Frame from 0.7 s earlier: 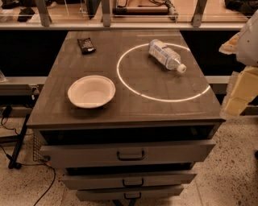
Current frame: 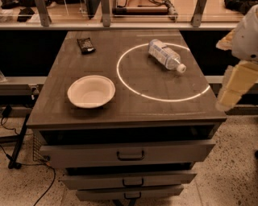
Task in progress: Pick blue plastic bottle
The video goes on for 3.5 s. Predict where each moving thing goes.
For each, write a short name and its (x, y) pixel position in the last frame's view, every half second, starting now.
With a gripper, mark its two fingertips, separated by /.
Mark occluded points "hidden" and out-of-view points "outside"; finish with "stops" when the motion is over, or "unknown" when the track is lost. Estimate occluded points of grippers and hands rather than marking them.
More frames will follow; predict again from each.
clear plastic bottle with blue label: (166, 56) (166, 56) (166, 56) (166, 56) (166, 56) (165, 55) (162, 57) (148, 53)
robot gripper: (221, 107)/(218, 46) (201, 86)/(205, 37) (183, 76)/(194, 37) (167, 72)/(183, 40) (156, 68)/(175, 42) (159, 65)/(171, 48) (159, 66)/(166, 51) (149, 64)/(154, 46)

